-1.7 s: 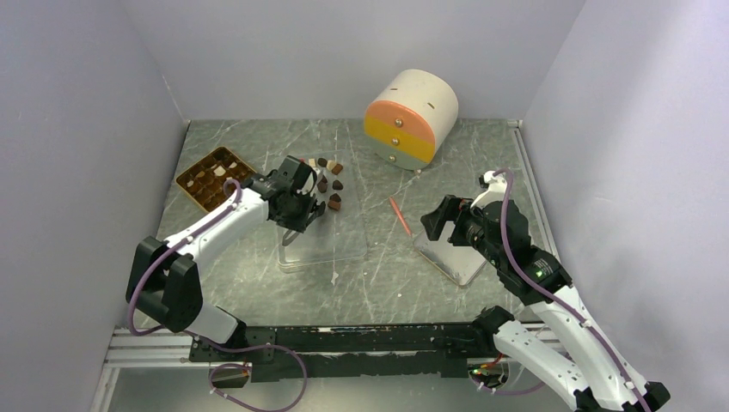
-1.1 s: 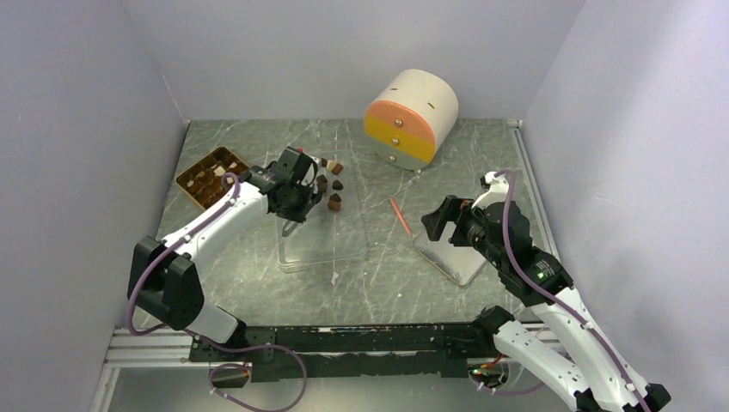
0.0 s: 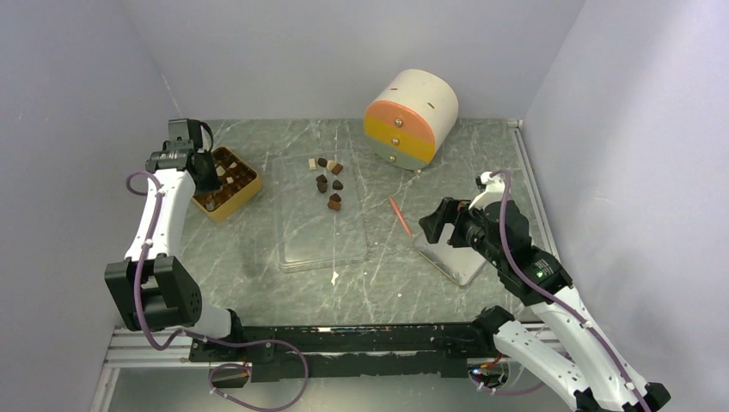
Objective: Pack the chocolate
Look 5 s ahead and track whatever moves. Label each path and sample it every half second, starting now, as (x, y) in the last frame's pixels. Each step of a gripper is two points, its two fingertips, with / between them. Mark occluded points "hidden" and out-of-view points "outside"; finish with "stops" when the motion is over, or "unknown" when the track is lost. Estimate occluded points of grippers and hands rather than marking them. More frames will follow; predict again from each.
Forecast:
black-tipped metal tongs: (206, 181) (207, 186) (207, 186) (207, 182) (229, 170) (276, 181) (301, 194) (309, 198) (308, 199) (305, 198) (279, 188)
robot's left gripper: (207, 191)/(214, 189) (204, 197)/(211, 195) (206, 197)/(213, 194) (205, 192)/(214, 189) (229, 176)/(238, 175) (278, 185)/(287, 186) (299, 200)/(309, 202) (300, 204)/(310, 206) (301, 205)/(309, 207) (298, 206)/(305, 208) (281, 190)/(288, 190)

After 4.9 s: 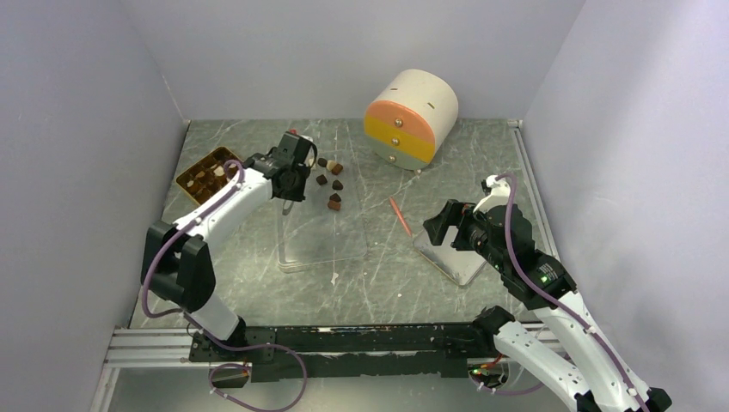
black-tipped metal tongs: (296, 190) (228, 181) (215, 191) (209, 198) (208, 199) (215, 192) (223, 184) (260, 185) (289, 202) (313, 215) (315, 215)
robot's left gripper: (289, 195)/(296, 196) (225, 184)/(232, 183) (205, 207)/(211, 204) (201, 214)/(208, 212) (200, 212)/(208, 209) (197, 202)/(207, 198) (210, 190)/(219, 187) (260, 190)/(269, 190) (291, 210)/(301, 213) (304, 217)/(315, 221) (309, 220)/(319, 224)

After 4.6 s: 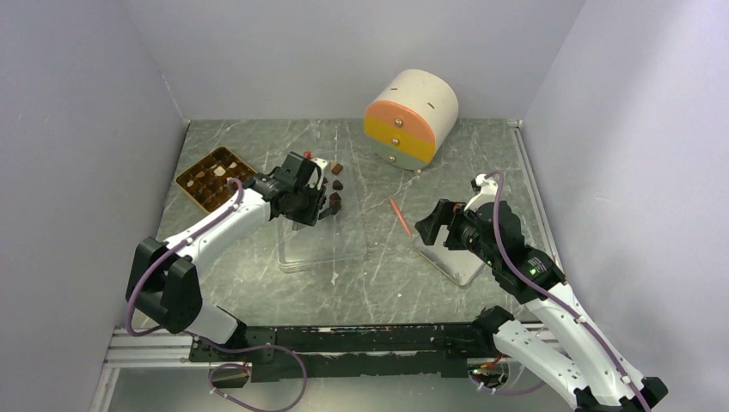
black-tipped metal tongs: (313, 215) (315, 215) (318, 215) (314, 208) (311, 198) (308, 190) (308, 193) (307, 193) (303, 193) (297, 193) (257, 186)
robot's left gripper: (306, 218)/(316, 221) (309, 219)/(319, 222) (311, 219)/(318, 222) (309, 211)/(316, 214) (301, 198)/(309, 200) (300, 196)/(309, 197) (302, 198)/(311, 200) (302, 198)/(310, 200) (299, 199)/(306, 201) (292, 198)/(298, 200) (256, 191)/(263, 191)

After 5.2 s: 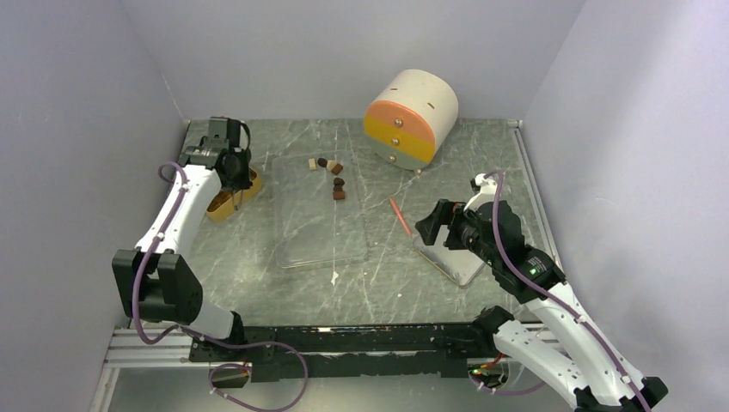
black-tipped metal tongs: (239, 182) (237, 186) (237, 187) (238, 182) (264, 181) (297, 189) (308, 200) (313, 207) (315, 211) stops
robot's left gripper: (238, 187)/(245, 187) (232, 191)/(239, 191) (232, 195)/(241, 194) (232, 190)/(241, 189) (254, 180)/(263, 180) (295, 197)/(303, 199) (299, 204)/(307, 207) (307, 210)/(314, 213) (310, 220)/(317, 224) stops

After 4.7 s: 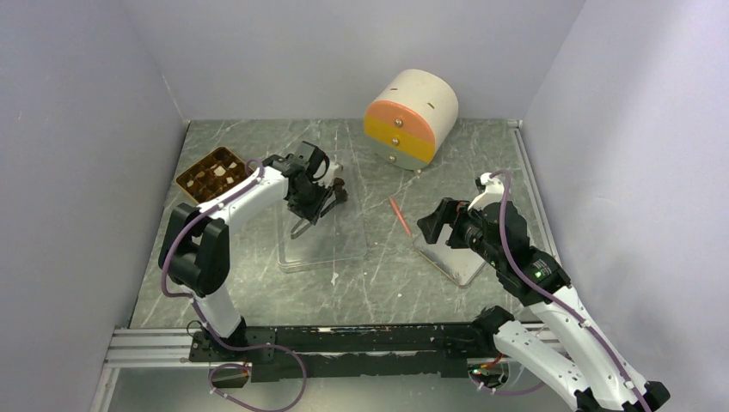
black-tipped metal tongs: (317, 215) (319, 215) (321, 214) (322, 214) (320, 217) (294, 202) (257, 193) (226, 203) (220, 207) (219, 214) (218, 207)
brown square chocolate: (339, 196) (339, 196) (339, 196) (339, 196) (339, 196) (309, 176) (284, 158) hidden hidden hidden hidden
robot's left gripper: (308, 219)/(316, 223) (311, 216)/(319, 220) (314, 219)/(322, 223) (315, 220)/(323, 223) (315, 223)/(320, 225) (304, 206)/(310, 208) (251, 199)/(257, 199) (222, 207)/(228, 205) (221, 217)/(227, 215) stops

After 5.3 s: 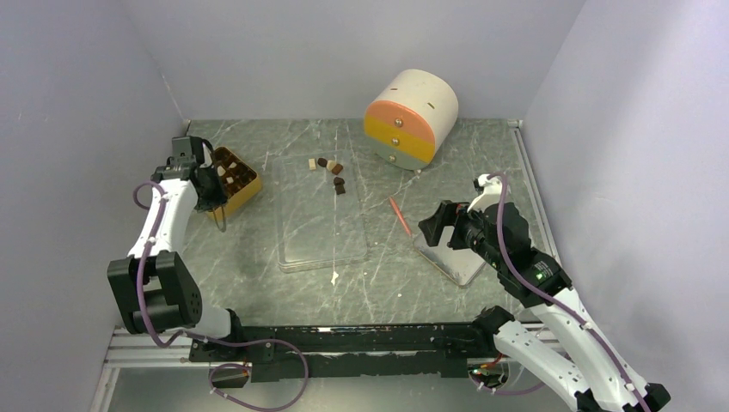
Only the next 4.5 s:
black-tipped metal tongs: (216, 200) (217, 195) (218, 210) (238, 205) (264, 196) (288, 190) (298, 194) (302, 192) stops
robot's left gripper: (215, 207)/(223, 204) (217, 199)/(224, 197) (220, 219)/(226, 217) (219, 208)/(224, 206) (262, 187)/(268, 187) (283, 199)/(291, 200) (292, 201)/(300, 203) (298, 200)/(307, 201) stops

